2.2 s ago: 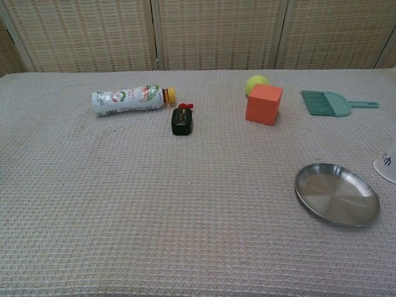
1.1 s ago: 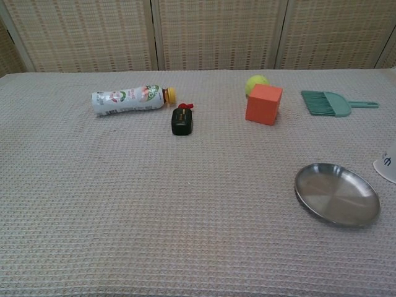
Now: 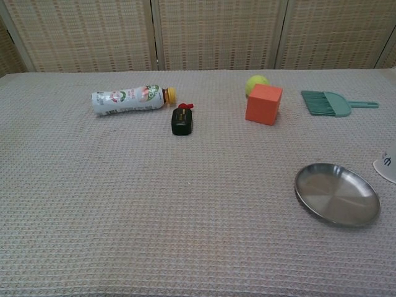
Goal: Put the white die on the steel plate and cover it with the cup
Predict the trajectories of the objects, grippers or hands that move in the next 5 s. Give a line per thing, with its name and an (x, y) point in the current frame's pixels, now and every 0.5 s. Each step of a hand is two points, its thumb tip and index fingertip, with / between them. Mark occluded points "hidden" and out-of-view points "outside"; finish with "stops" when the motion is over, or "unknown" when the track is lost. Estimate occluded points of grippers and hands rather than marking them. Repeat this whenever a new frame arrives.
five-fingered robot hand: outside outside outside outside outside outside outside outside outside (395, 187)/(395, 178) (356, 178)/(348, 168)

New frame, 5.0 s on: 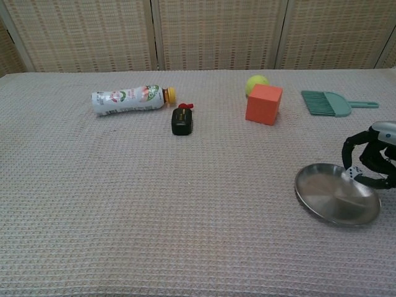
white die: (354, 173) (334, 199) (337, 202) (337, 202) (337, 202) (337, 202) (337, 202) (337, 202) hidden hidden hidden
white paper cup: (390, 162) (390, 162) (390, 162) (390, 162) (393, 159) (385, 157) (364, 166) (346, 176) (347, 177) (346, 176) (355, 173)
round steel plate: (337, 195) (337, 195) (337, 195) (337, 195) (337, 195) (337, 195) (337, 195) (337, 195) (337, 194) (338, 189) (342, 186)
five-fingered robot hand: (356, 178)/(348, 168) (356, 183)/(335, 155) (395, 137)/(369, 104) (395, 149)/(387, 129) outside (390, 151)/(386, 137) (368, 160)/(362, 146) (344, 171)/(336, 158) (338, 178)/(331, 166) (333, 179)/(327, 168) (342, 178)/(337, 167)

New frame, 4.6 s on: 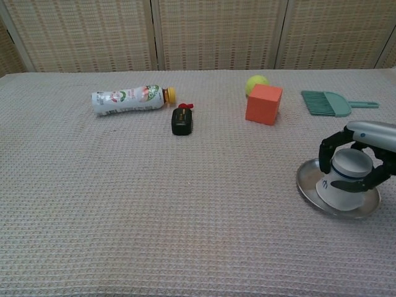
white paper cup: (345, 179) (358, 172) (355, 174) (358, 169) (356, 170) (364, 161) (364, 161) (366, 159) (373, 150) hidden hidden
round steel plate: (338, 189) (343, 185) (343, 184) (348, 180) (349, 181) (356, 174) stops
five-fingered robot hand: (332, 184)/(325, 172) (344, 177)/(339, 166) (342, 178)/(337, 166) (343, 175)/(339, 164) (342, 174)/(338, 163) (347, 168)/(345, 157) (348, 167)/(345, 156) (351, 164)/(349, 153) (359, 155)/(357, 144) outside outside

